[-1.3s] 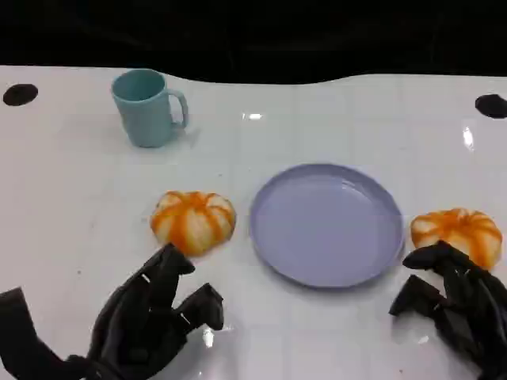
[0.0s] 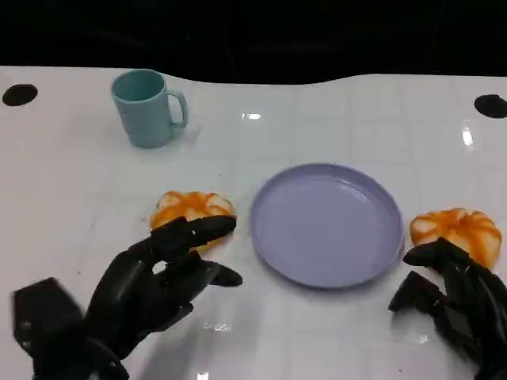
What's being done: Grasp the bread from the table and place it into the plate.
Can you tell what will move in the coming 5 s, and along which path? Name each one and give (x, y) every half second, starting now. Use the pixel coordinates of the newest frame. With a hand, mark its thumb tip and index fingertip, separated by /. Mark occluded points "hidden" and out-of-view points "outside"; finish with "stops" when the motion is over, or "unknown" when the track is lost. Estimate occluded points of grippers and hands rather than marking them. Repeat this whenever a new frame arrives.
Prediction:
orange-striped bread roll: (193, 222) (193, 222) (193, 222) (193, 222) (193, 222) (201, 208) (211, 181) (254, 155) (295, 165) (320, 196) (328, 217)
left robot hand: (240, 280)/(234, 222) (233, 271)/(228, 205) (227, 262)/(223, 188) (220, 253)/(217, 170) (200, 247)/(206, 198) (203, 237)/(211, 188) (212, 211)/(216, 162) (254, 188)/(258, 135) (292, 196)/(299, 144) (315, 219)/(325, 170) (315, 213)/(329, 161)

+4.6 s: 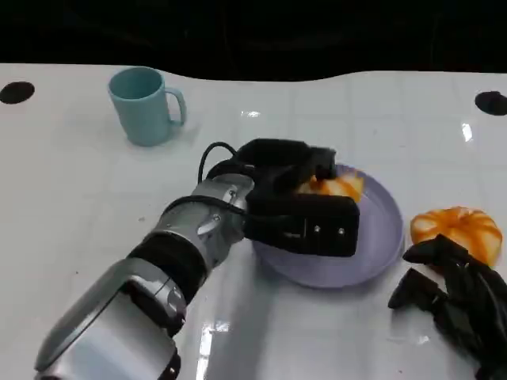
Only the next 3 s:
orange-striped bread roll: (325, 202) (329, 221) (333, 241) stops
left robot hand: (319, 223)/(330, 176) (314, 210)/(329, 158) (309, 197)/(327, 140) (292, 190)/(306, 127) (273, 219)/(257, 166) (233, 302)/(215, 237) (231, 322)/(208, 261)

